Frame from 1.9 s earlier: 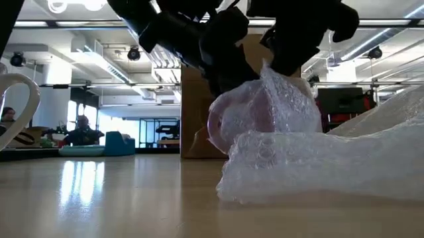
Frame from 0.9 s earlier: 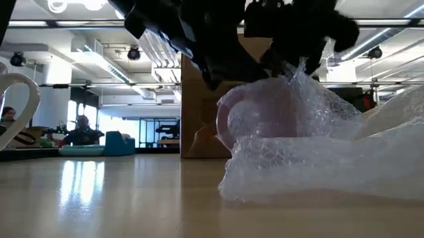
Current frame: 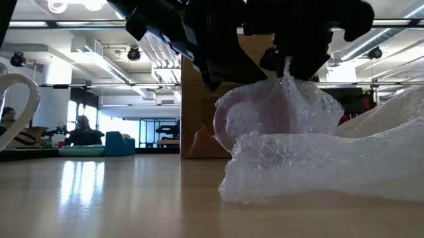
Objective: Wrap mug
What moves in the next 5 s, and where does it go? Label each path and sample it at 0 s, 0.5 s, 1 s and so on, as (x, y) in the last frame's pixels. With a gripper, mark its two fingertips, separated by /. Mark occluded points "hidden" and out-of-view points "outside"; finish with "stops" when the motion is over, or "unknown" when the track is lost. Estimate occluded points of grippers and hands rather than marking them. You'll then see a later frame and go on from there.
bubble-wrapped pink mug: (280, 120) (282, 120) (282, 120) (284, 120) (286, 119) (286, 117) (288, 88) hidden (233, 1) (233, 38) (237, 45)
left gripper: (267, 81)/(213, 91) (268, 80)/(213, 91) (268, 80)/(213, 91) (239, 91)/(195, 92) (220, 105)/(184, 98) (256, 120)/(216, 123) (256, 101)/(213, 108) outside outside (222, 48)/(212, 50) (227, 47)/(217, 49)
right gripper: (280, 78)/(299, 86) (268, 67)/(273, 69) (275, 75)/(292, 80) (278, 79)/(299, 87) (278, 83)/(299, 91) (279, 78)/(299, 85) (284, 58)/(297, 61) (333, 30)/(338, 32) (312, 53)/(316, 56) (296, 98)/(301, 102) (298, 111)/(302, 115)

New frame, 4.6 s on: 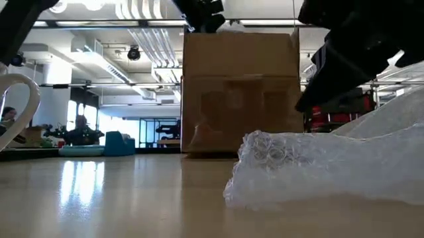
bubble-wrapped pink mug: (233, 50) (238, 44) hidden hidden hidden hidden hidden hidden hidden hidden hidden
cardboard box: (242, 93) (246, 97) (244, 103) (241, 106) (246, 106) (244, 97) (252, 96) (250, 97) (241, 99) stops
left gripper: (222, 48)/(212, 50) (228, 46)/(219, 49) (225, 81)/(216, 83) (219, 96)/(209, 99) (226, 91)/(212, 93) (222, 31)/(216, 40) (203, 9)/(197, 9) outside (93, 29)/(87, 30) (68, 38)/(60, 38) (87, 45)/(73, 48)
right gripper: (295, 108)/(301, 112) (298, 112)/(303, 116) (298, 112)/(303, 116) (299, 113)/(303, 117) (299, 113)/(303, 117) (281, 100)/(285, 104) (282, 99)/(286, 102) (256, 91)/(260, 93) (226, 96)/(231, 99) (280, 59)/(306, 71) (330, 95)/(385, 83)

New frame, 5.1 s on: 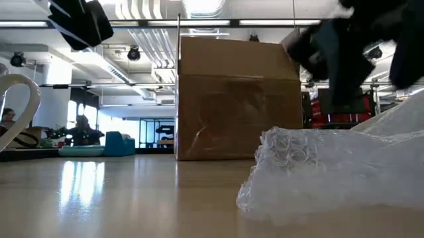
bubble wrap sheet: (343, 165) (315, 126) (307, 88) (302, 105) (283, 135) (263, 144) (253, 149) (252, 149) (232, 153) (215, 156) (215, 154)
left gripper: (93, 46)/(78, 50) (108, 33)/(100, 35) (122, 29)/(117, 30) (162, 106)/(154, 107) (172, 174)/(163, 175) (115, 179)/(106, 179) (133, 136)/(105, 125) (175, 137)/(170, 137) (127, 169)/(115, 169) (82, 165)/(72, 165) (124, 151)/(116, 151)
right gripper: (339, 107)/(400, 87) (294, 48)/(319, 42) outside outside (257, 73)/(263, 75) (306, 71)/(314, 70) (385, 102)/(388, 101) (423, 139)/(423, 139) (423, 136)/(423, 136) outside outside

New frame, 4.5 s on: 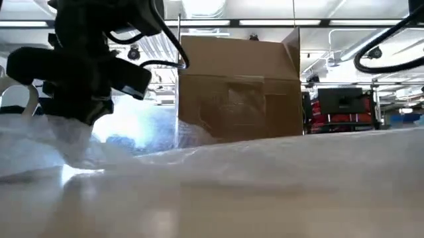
bubble wrap sheet: (215, 156) (215, 154) (215, 152) (213, 161) (215, 161) (215, 161) (215, 161) (215, 161) (214, 164) (213, 166) (212, 168)
grey and white patterned mug: (7, 112) (7, 112) (7, 112) (7, 112) (7, 112) (7, 112) (7, 112) (7, 112) (70, 93) (134, 74) (197, 54)
left gripper: (82, 165)/(72, 165) (124, 151)/(116, 151) (165, 136)/(160, 138) (150, 157)/(143, 157) (115, 167)/(106, 167) (142, 94)/(136, 95) (46, 70)/(81, 56) (8, 75)/(0, 71) (63, 61)/(53, 62) (118, 47)/(106, 53) (174, 33)/(159, 44)
right gripper: outside outside (423, 136)/(423, 136) (423, 155)/(423, 155) outside (404, 120)/(423, 119) (371, 147)/(383, 148) (362, 148)/(372, 149) (337, 142)/(347, 142) (313, 135)/(321, 135) (289, 129)/(295, 128)

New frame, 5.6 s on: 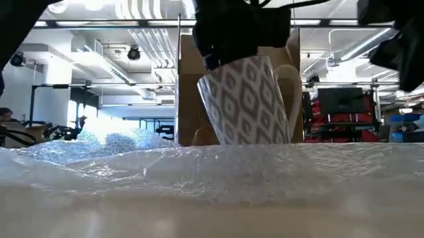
bubble wrap sheet: (212, 169) (212, 169) (212, 169) (212, 169) (229, 156) (241, 144) (237, 145) stops
grey and white patterned mug: (248, 110) (263, 117) (272, 123) (274, 124) (273, 124) (273, 124) (271, 123) stops
left gripper: (241, 89)/(232, 91) (250, 98)/(242, 98) (261, 77)/(255, 78) (219, 86)/(214, 86) (203, 86)/(177, 81) (204, 80)/(161, 73) (230, 63)/(182, 67) (252, 68)/(199, 80) (255, 72)/(201, 86) stops
right gripper: (403, 90)/(409, 91) (420, 106)/(422, 106) (423, 117)/(423, 117) (423, 145)/(423, 145) (379, 90)/(382, 92) (318, 25)/(323, 30) (270, 49)/(279, 55) (258, 61)/(268, 63) (270, 54)/(279, 55) (298, 50)/(307, 48) (310, 46)/(323, 43)

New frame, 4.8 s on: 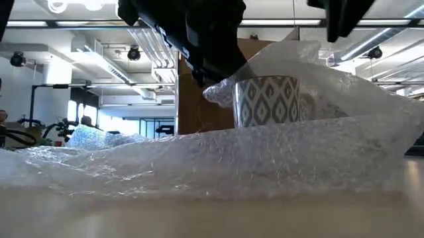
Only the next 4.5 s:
bubble wrap sheet: (235, 145) (235, 145) (234, 145) (233, 145) (232, 144) stops
left gripper: (254, 74)/(201, 87) (252, 74)/(200, 87) (261, 57)/(203, 68) (267, 66)/(207, 73) (265, 75)/(209, 83) (261, 81)/(209, 92) (256, 75)/(202, 89) (251, 66)/(192, 84) (248, 70)/(186, 87) (256, 82)/(190, 97)
right gripper: (331, 42)/(344, 36) (278, 52)/(291, 53) (268, 68)/(283, 72) (274, 72)/(287, 76) (272, 73)/(283, 76) (267, 73)/(277, 76) (264, 74)/(274, 77) (261, 75)/(271, 78) (260, 77)/(270, 80) (247, 66)/(252, 68)

